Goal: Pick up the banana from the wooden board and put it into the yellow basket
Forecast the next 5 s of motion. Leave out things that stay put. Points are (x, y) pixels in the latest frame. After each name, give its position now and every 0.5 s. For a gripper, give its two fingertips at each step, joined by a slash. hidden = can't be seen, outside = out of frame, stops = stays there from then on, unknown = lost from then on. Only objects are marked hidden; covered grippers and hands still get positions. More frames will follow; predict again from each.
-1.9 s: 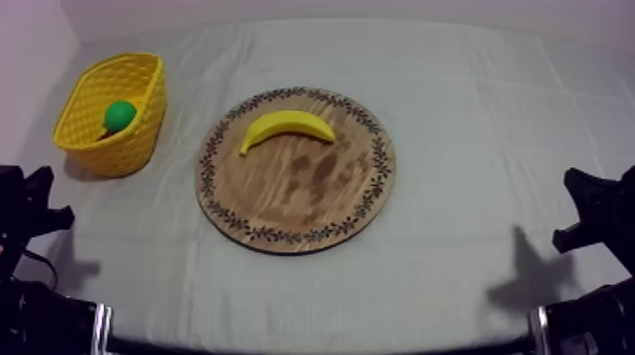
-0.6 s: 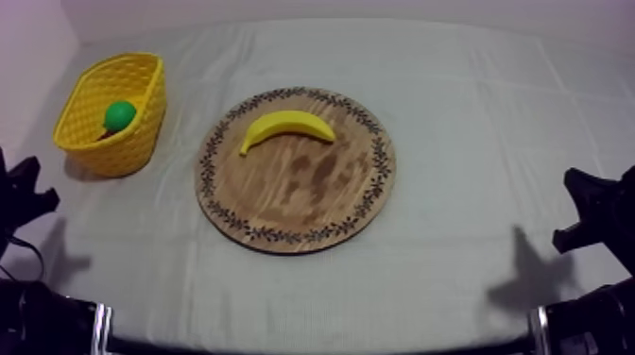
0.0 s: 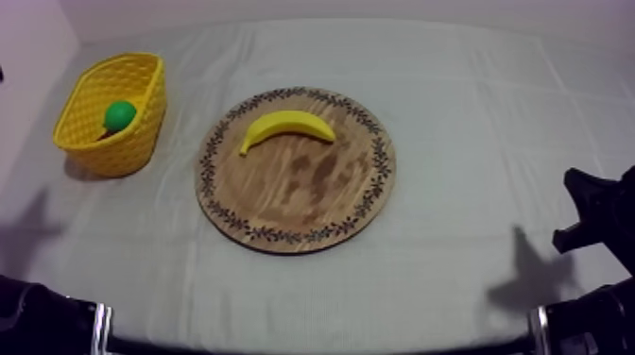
robot's left gripper: outside outside outside outside outside (220, 12)/(220, 12) (202, 7)/(219, 42) (203, 15)/(218, 60) (230, 47)/(242, 92) (254, 83)/(265, 122) (269, 101)/(279, 136)

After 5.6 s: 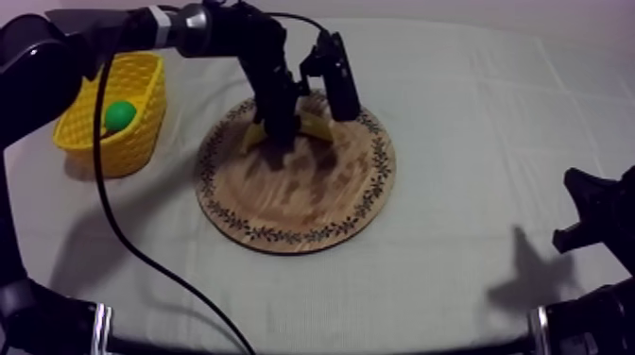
yellow banana: (288, 125) (269, 106) (250, 87) (231, 68) (185, 57) (139, 45) (92, 33) (95, 72) (95, 92) (102, 107) (111, 112)
green round fruit: (120, 116) (120, 116) (120, 116) (120, 116) (120, 116) (120, 116) (120, 116) (120, 116) (120, 116) (124, 114) (134, 107)
robot's left gripper: (275, 107)/(284, 139) (278, 108)/(287, 137) (272, 97)/(279, 114) (221, 66)/(232, 81) (126, 0)/(145, 8) outside (75, 36)/(93, 38) (81, 77)/(98, 79) (80, 96)/(96, 99) (67, 94)/(99, 97) (65, 69)/(82, 71)

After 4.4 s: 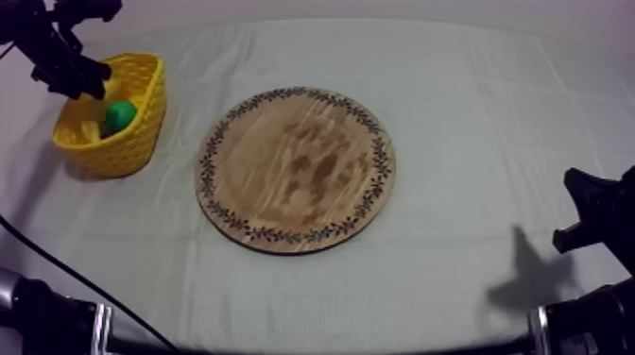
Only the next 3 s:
yellow banana: (99, 106) (111, 112) stops
green round fruit: (121, 116) (134, 107) stops
robot's left gripper: (71, 96)/(97, 99) (66, 77)/(89, 80) (52, 42)/(55, 42) (29, 50)/(29, 50) (10, 90)/(10, 90) (23, 152)/(23, 152) (37, 175)/(37, 175)

